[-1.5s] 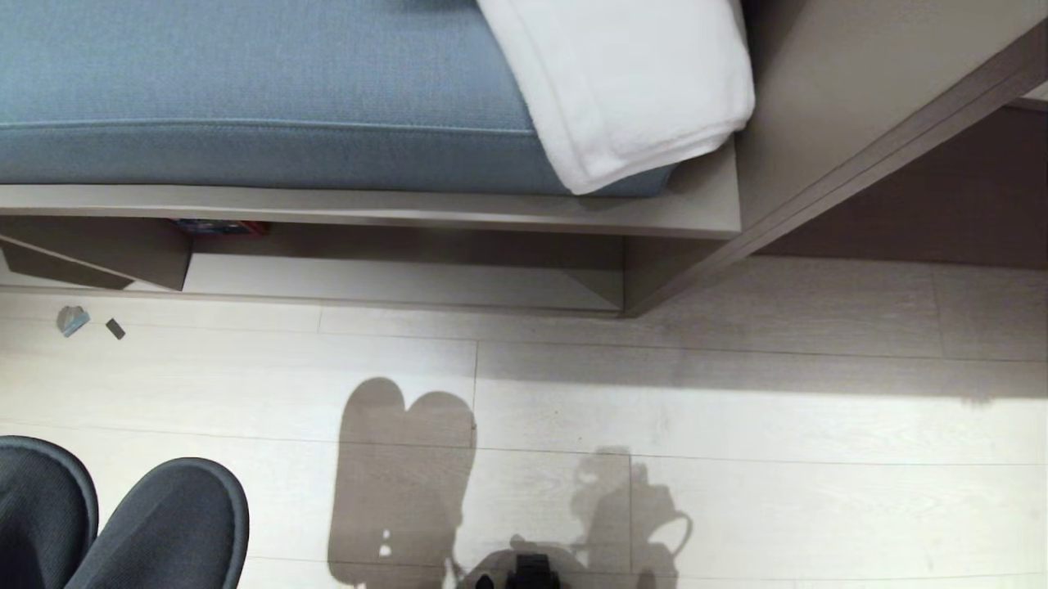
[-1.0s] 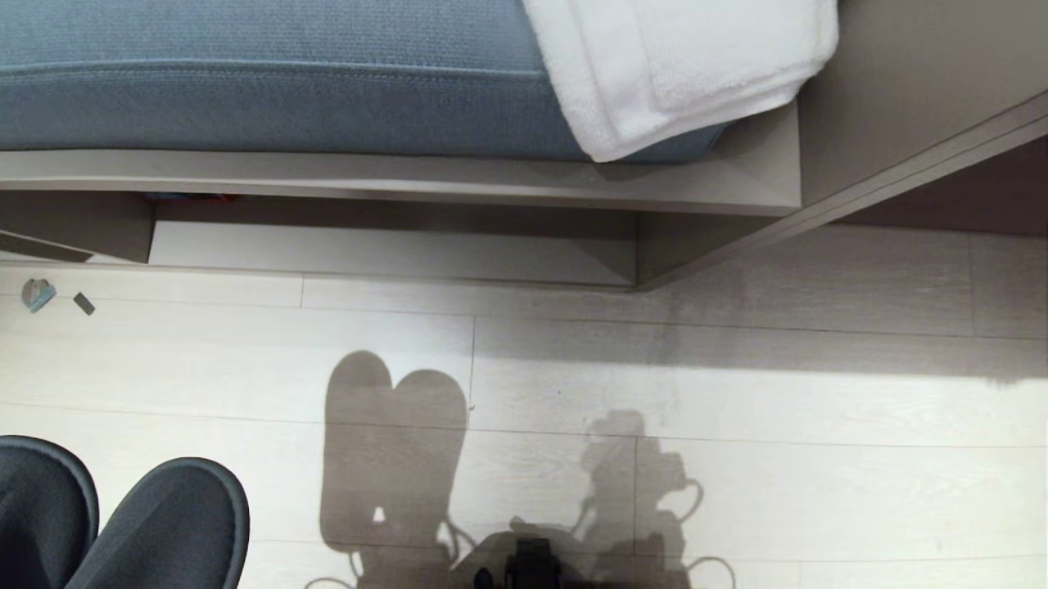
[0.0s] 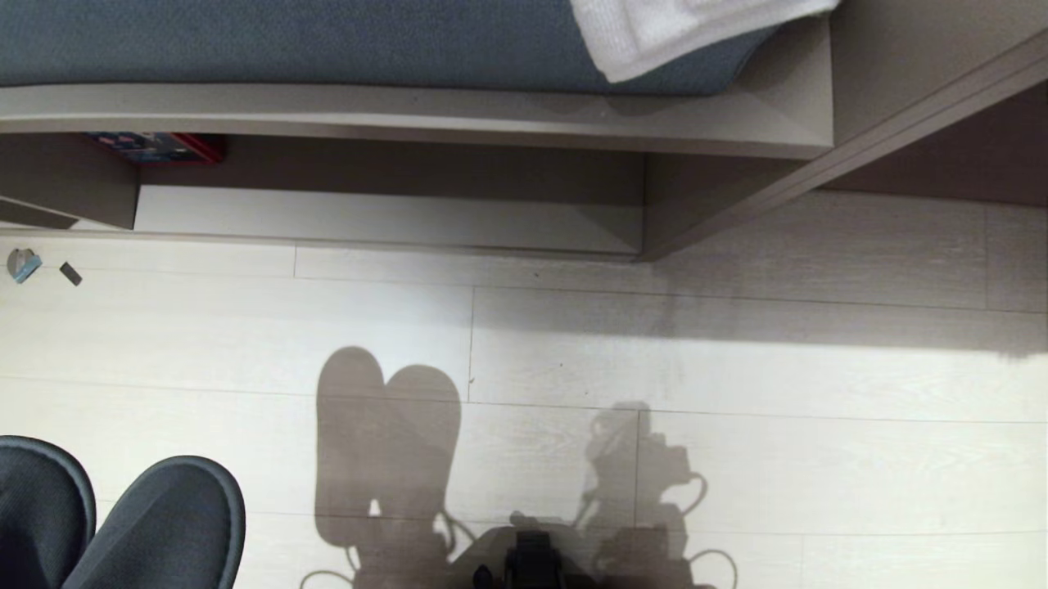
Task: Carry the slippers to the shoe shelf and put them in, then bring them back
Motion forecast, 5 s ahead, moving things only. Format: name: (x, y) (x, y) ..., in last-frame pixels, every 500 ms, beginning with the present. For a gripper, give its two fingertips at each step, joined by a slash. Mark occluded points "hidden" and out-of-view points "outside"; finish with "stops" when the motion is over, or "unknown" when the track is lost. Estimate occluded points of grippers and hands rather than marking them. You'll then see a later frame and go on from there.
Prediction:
dark gray slipper: (36, 520) (36, 520) (36, 520) (36, 520) (36, 520) (26, 448) (25, 367) (90, 231) (153, 108) (202, 48) (226, 44)
dark gray slipper: (162, 533) (162, 533) (164, 533) (164, 533) (164, 533) (134, 491) (115, 431) (172, 248) (227, 94) (269, 41) (286, 37)
robot's left gripper: outside outside outside outside outside outside outside/(0, 439) (45, 146)/(51, 147) (196, 59)/(201, 60) outside outside

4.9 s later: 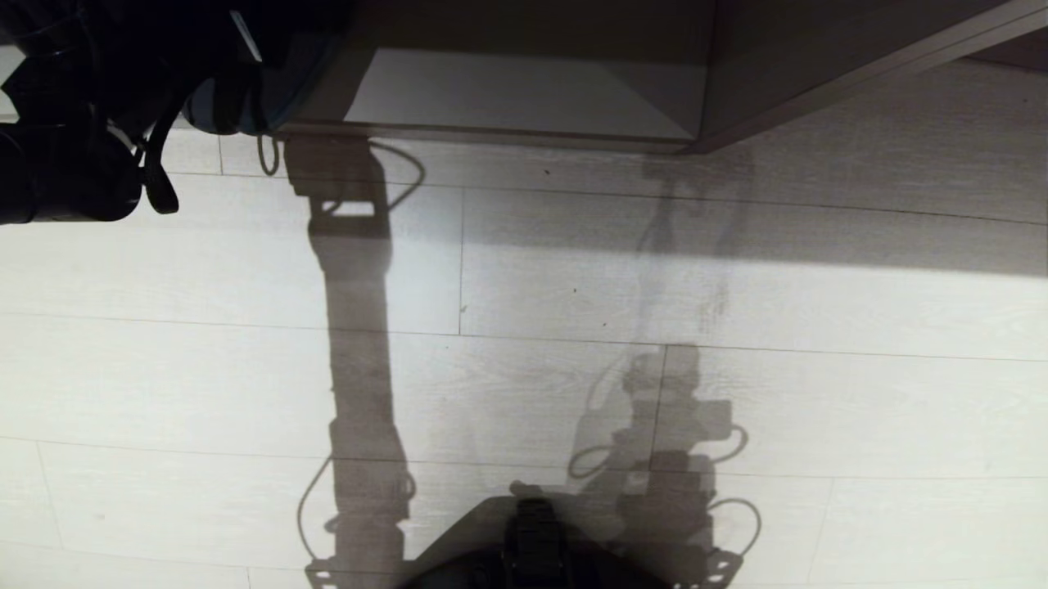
dark gray slipper: (226, 44) (226, 41) (251, 44) (275, 49) (267, 49) (259, 49) (264, 49) (268, 49) (273, 55) (284, 73) (298, 78)
dark gray slipper: (287, 38) (285, 35) (316, 38) (342, 43) (335, 43) (334, 43) (339, 43) stops
robot's left gripper: outside outside outside outside outside outside outside outside outside outside (311, 18)/(396, 35)

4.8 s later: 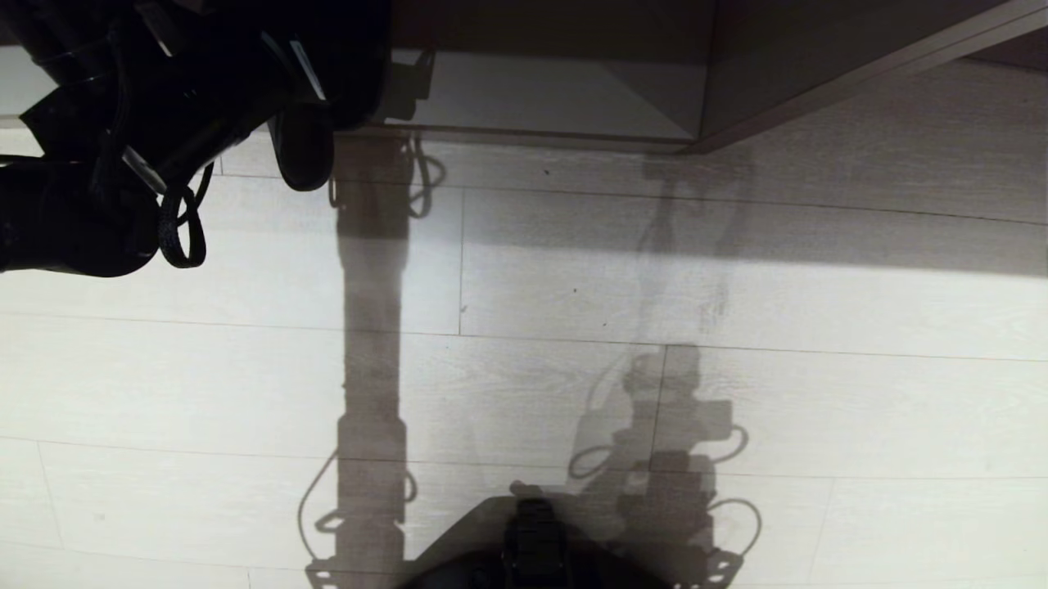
dark gray slipper: (295, 82) (303, 72) (308, 65) (311, 71) (319, 89) (321, 88) (315, 67) (300, 58) (288, 58) (273, 72) (269, 79)
dark gray slipper: (344, 46) (351, 43) (355, 41) (357, 45) (361, 58) (363, 59) (358, 45) (342, 38) (327, 37) (317, 48) (316, 52)
robot's left gripper: (307, 10)/(390, 16) (315, 2)/(400, 33) outside (325, 2)/(407, 35) (350, 70)/(424, 102) (343, 72)/(416, 110) (322, 28)/(399, 67) (303, 2)/(384, 41) (292, 2)/(372, 37) (295, 53)/(369, 70) (297, 56)/(370, 70)

